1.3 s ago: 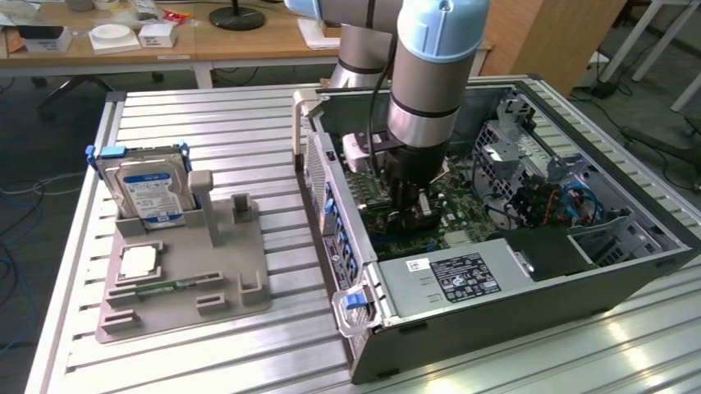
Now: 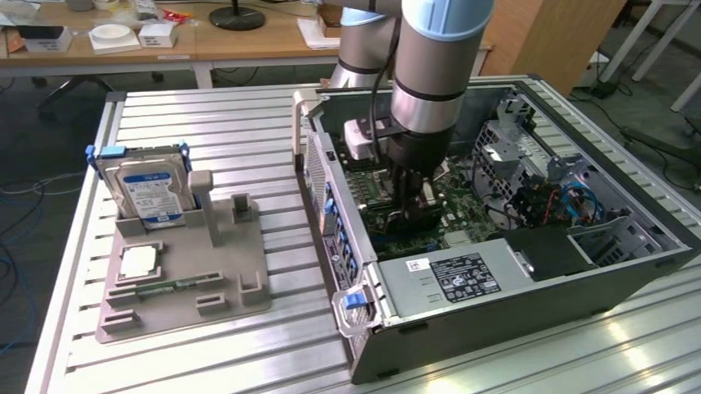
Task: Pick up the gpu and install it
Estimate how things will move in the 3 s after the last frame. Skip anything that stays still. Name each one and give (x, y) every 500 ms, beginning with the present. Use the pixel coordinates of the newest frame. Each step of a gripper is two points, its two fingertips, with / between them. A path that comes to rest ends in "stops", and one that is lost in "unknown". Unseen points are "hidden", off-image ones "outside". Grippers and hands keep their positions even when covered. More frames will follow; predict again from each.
gripper: (399, 208)/(406, 224) (400, 206)/(407, 222) (400, 203)/(408, 219) (401, 201)/(408, 217) (401, 200)/(409, 215) (403, 204)/(407, 211) (405, 207)/(405, 208)

